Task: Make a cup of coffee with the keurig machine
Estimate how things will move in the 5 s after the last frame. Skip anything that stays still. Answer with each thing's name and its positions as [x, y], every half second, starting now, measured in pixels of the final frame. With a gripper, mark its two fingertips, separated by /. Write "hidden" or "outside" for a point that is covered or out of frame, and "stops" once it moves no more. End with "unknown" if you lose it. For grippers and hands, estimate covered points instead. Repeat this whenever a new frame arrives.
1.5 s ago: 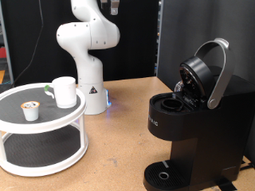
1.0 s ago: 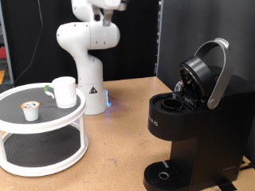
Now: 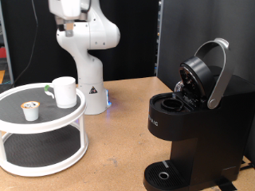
white coffee pod with orange rim: [31, 111] [31, 111] [31, 111] [31, 111] [31, 111] [31, 111] [31, 111] [31, 111] [31, 111] [30, 109] [28, 99]
robot gripper: [69, 36]/[61, 30] [51, 43]/[43, 37] [32, 50]/[25, 43] [21, 55]/[16, 48] [22, 66]/[17, 57] [27, 86]/[21, 75] [29, 99]/[24, 88] [30, 108]/[26, 96] [30, 112]/[27, 101] [30, 113]/[27, 102] [28, 102]/[26, 93]

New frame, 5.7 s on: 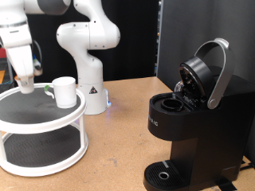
white coffee pod with orange rim: [25, 84] [30, 78] [52, 79] [78, 76] [101, 71] [121, 68] [139, 70] [149, 77] [152, 81] [160, 85] [166, 90]
robot gripper: [25, 86]/[24, 80] [30, 79]/[28, 74] [52, 80]/[50, 75] [76, 77]/[74, 72] [98, 72]/[96, 68] [118, 69]/[116, 65] [137, 71]/[134, 67] [148, 79]/[145, 74] [151, 82]/[148, 77] [160, 85]/[155, 81] [167, 90]/[162, 85]

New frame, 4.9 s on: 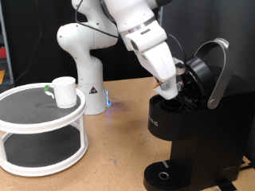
white coffee pod with orange rim: [166, 88] [169, 98] [169, 98] [171, 99] [172, 100] stops
robot gripper: [166, 88]/[161, 84] [170, 98]/[165, 93] [170, 99]/[165, 93] [173, 104]/[163, 94] [175, 110]/[161, 94] [177, 108]/[162, 92] [174, 100]/[160, 86] [169, 96]/[154, 84] [170, 98]/[155, 86] [170, 99]/[155, 88] [170, 100]/[155, 89]

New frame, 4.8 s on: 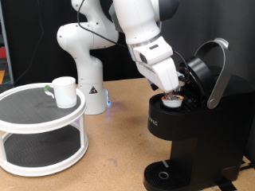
robot gripper: [170, 99]/[155, 89] [170, 100]/[155, 90] [173, 99]/[158, 88] [173, 99]/[157, 87] [171, 96]/[156, 85] [170, 95]/[155, 84] [168, 98]/[154, 86] [168, 100]/[154, 88] [168, 100]/[154, 89] [167, 92]/[154, 82] [168, 80]/[157, 71]

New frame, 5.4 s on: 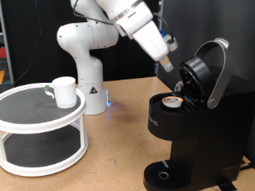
black Keurig lid with silver handle: [205, 74] [205, 74] [205, 74] [205, 74] [205, 74] [205, 74] [205, 74] [202, 74] [196, 77] [187, 85] [183, 92]
robot gripper: [170, 71]/[161, 63] [175, 55]/[163, 50] [184, 41]/[169, 37] [208, 38]/[190, 35] [224, 34]/[209, 33] [227, 30]/[222, 31] [229, 37]/[225, 38] [221, 38]/[216, 39] [202, 42]/[197, 42] [175, 56]/[171, 57] [161, 74]/[157, 73]

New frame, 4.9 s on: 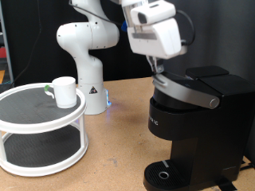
black Keurig lid with silver handle: [183, 92] [183, 95] [182, 97] stops
robot gripper: [160, 72]/[157, 72] [163, 80]/[159, 79] [165, 87]/[162, 87] [169, 69]/[165, 69] [170, 59]/[166, 59] [164, 58]/[161, 57] [150, 55]/[148, 53] [129, 52]/[129, 50] [119, 57]/[122, 53] [102, 52]/[104, 48] [87, 53]/[89, 49]

